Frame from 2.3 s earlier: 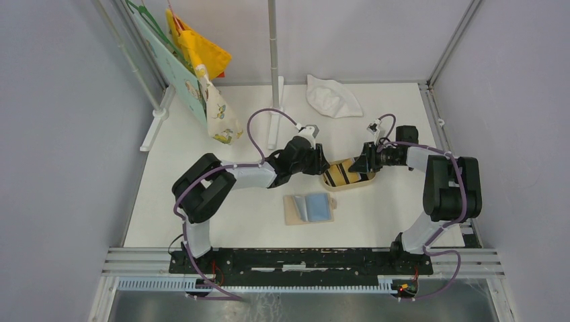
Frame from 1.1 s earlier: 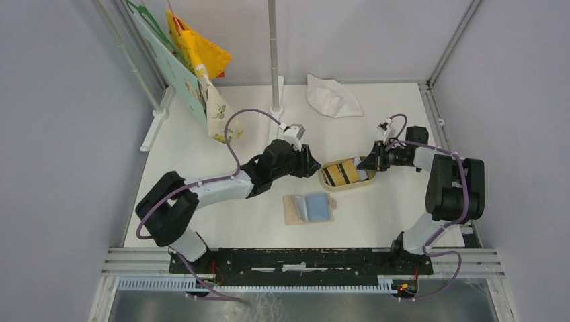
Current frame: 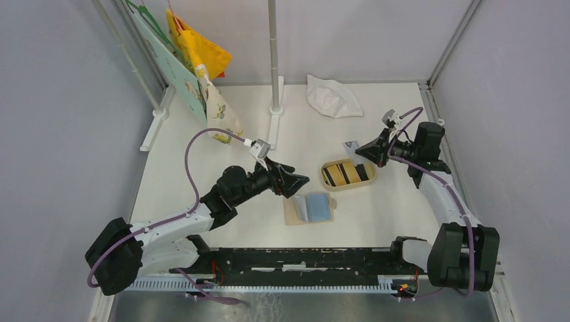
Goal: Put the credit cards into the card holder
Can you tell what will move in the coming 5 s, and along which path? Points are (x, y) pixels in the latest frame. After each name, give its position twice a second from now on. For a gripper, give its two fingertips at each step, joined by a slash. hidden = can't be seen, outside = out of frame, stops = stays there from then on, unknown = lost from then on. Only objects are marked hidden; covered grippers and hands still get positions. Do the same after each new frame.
silver credit card: (354, 152) (326, 177) (323, 189) (322, 195) (321, 195) (320, 195) (316, 192) (315, 191) (310, 195) (302, 202) (300, 205)
robot's left gripper: (295, 169)/(308, 178) (296, 181)/(303, 193) (308, 185)/(311, 193) (317, 196)/(318, 199) (317, 195)/(317, 195) (315, 196)/(315, 196) (306, 188)/(310, 197) (311, 189)/(312, 192) (307, 188)/(307, 188) (298, 196)/(298, 196) (296, 198)/(296, 198)
robot's right gripper: (356, 150)/(356, 150) (328, 179)/(328, 179) (326, 192)/(326, 192) (324, 193)/(324, 193) (325, 198)/(323, 186) (322, 198)/(322, 198) (318, 194)/(318, 194) (317, 194)/(317, 194) (319, 199)/(318, 187) (332, 212)/(330, 206) (332, 209)/(331, 207)

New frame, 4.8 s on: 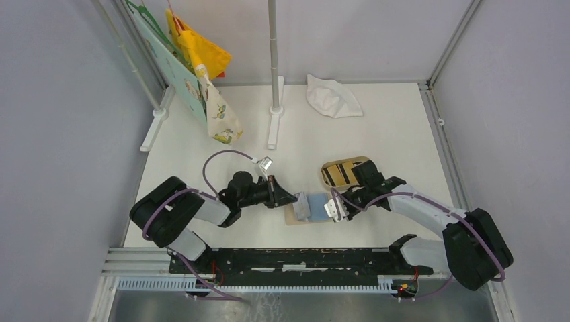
silver credit card: (301, 205) (299, 205) (299, 205) (300, 207) (299, 208) (300, 210) (302, 211) (305, 210) (308, 209) (311, 208) (313, 207)

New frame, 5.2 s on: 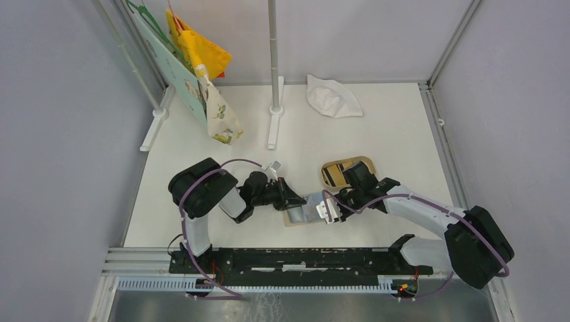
robot's left gripper: (305, 202)/(305, 202) (305, 202)/(306, 202) (305, 202)/(306, 202) (305, 202)/(306, 202) (305, 202)/(306, 201) (302, 193)/(303, 192) (280, 166)/(294, 171) (275, 180)/(290, 183) (278, 186)/(290, 188) stops
robot's right gripper: (328, 213)/(325, 208) (297, 214)/(297, 214) (297, 208)/(297, 208) (301, 208)/(301, 208) (309, 204)/(309, 204) (315, 202)/(314, 197) (319, 206)/(318, 198) (319, 212)/(320, 202) stops

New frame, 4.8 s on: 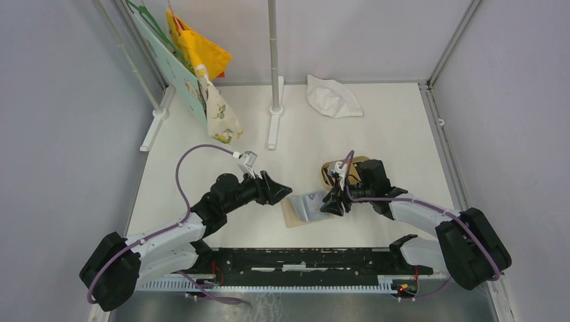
robot's left gripper: (280, 186)/(291, 189) (282, 189)/(291, 190) (292, 199)/(296, 199) (296, 203)/(299, 203) (298, 204)/(301, 204) (299, 205)/(302, 205) (300, 204)/(303, 205) stops

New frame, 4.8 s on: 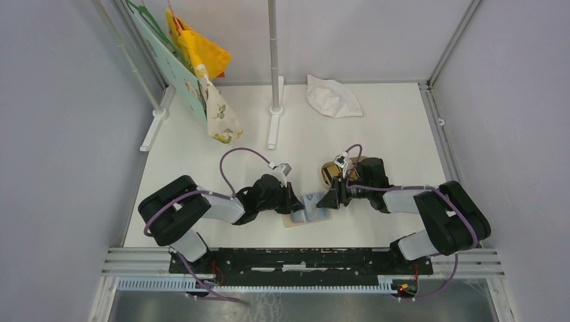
robot's right gripper: (317, 204)/(321, 201) (318, 205)/(323, 201) (318, 205)/(323, 201) (318, 205)/(323, 201) (319, 204)/(322, 201) (317, 205)/(319, 203) (315, 205)/(317, 203) (312, 208)/(314, 206) (311, 213)/(312, 210) (308, 218)/(308, 213) (309, 221)/(309, 215)

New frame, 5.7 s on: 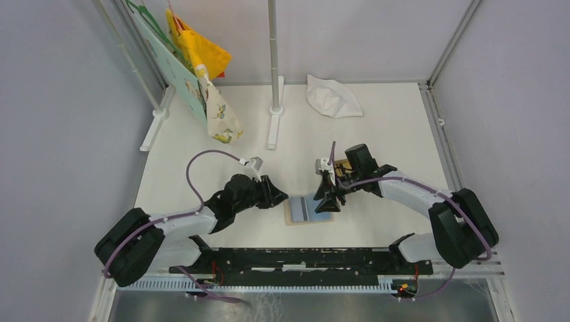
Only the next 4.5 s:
robot's left gripper: (283, 196)/(287, 195) (271, 178)/(286, 183) (273, 187)/(286, 191) (277, 194)/(287, 198) (278, 193)/(289, 196) (294, 182)/(300, 182) (311, 185)/(316, 185) (314, 184)/(319, 184) stops
robot's right gripper: (315, 210)/(314, 199) (329, 173)/(337, 148) (345, 171)/(359, 158) (345, 171)/(357, 163) (345, 172)/(353, 168) (346, 172)/(354, 169) (343, 172)/(350, 170) (341, 164)/(345, 163) (341, 175)/(345, 173) (339, 173)/(345, 170)

